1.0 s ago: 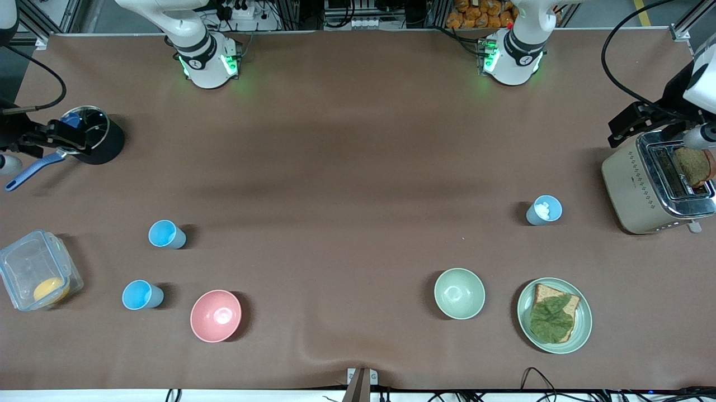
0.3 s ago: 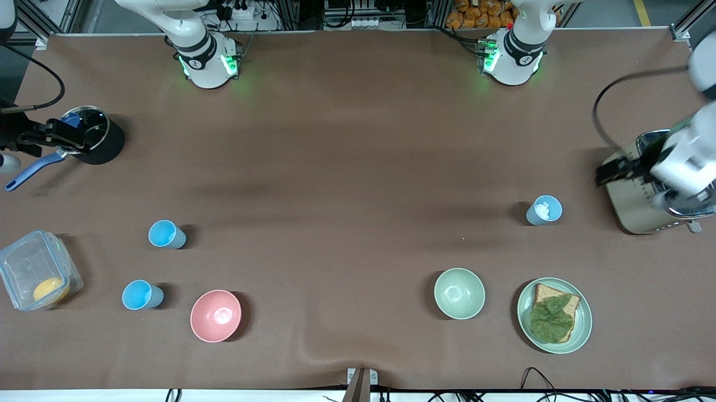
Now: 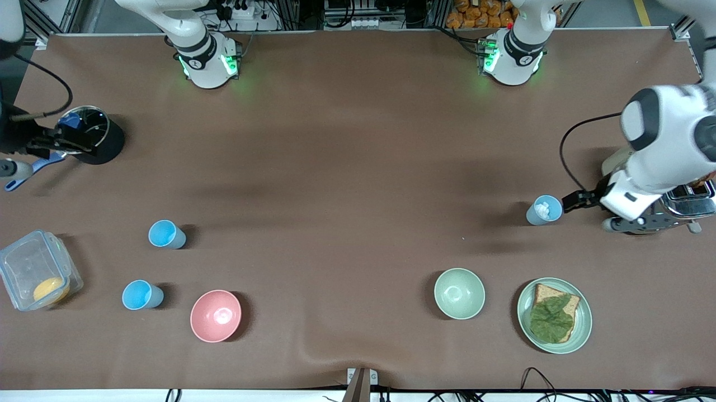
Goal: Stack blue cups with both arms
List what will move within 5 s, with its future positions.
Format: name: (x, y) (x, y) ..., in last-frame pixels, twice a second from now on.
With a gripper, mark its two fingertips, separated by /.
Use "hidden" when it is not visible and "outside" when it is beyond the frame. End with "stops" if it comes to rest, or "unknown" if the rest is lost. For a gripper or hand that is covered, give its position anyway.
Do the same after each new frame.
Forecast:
blue cup: (167, 234) (167, 234) (167, 234) (167, 234) (167, 234) (167, 234) (178, 228) (191, 220) (245, 202) (312, 176) (353, 160)
pale blue cup with white contents: (544, 210) (544, 210) (544, 210) (533, 219) (461, 208) (379, 178) (367, 177) (362, 178) stops
robot's left gripper: (567, 211)/(601, 207) (551, 215)/(581, 211) (550, 215)/(566, 213) (548, 219)/(549, 219) (469, 208)/(470, 208) (386, 176)/(387, 176) (366, 178)/(369, 177) (353, 189)/(376, 183) (396, 191)/(432, 181) (509, 188)/(551, 177) (587, 156)/(634, 152)
robot's right gripper: (51, 155)/(95, 153) (111, 201)/(147, 198) (154, 217)/(185, 212) (123, 228)/(154, 223) (139, 228)/(167, 226) (148, 228)/(167, 227) (160, 225)/(161, 225) (170, 220)/(171, 220) (220, 205)/(221, 206) (310, 167)/(311, 167) (343, 155)/(344, 156)

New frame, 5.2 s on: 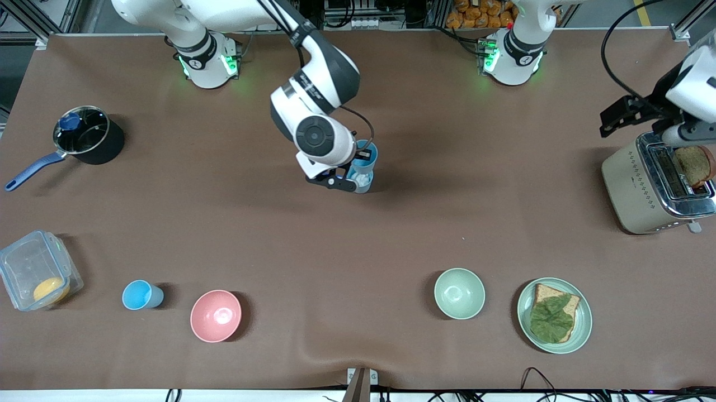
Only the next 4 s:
blue cup: (364, 156) (364, 159) (365, 164) (362, 171) stops
robot's right gripper: (352, 152)/(353, 153) (352, 155)/(353, 155) (353, 158)/(354, 158) (342, 166)/(352, 169) (310, 175)/(342, 181) (194, 205)/(230, 206) (117, 194)/(155, 194) (84, 162)/(128, 158) (71, 151)/(116, 147)

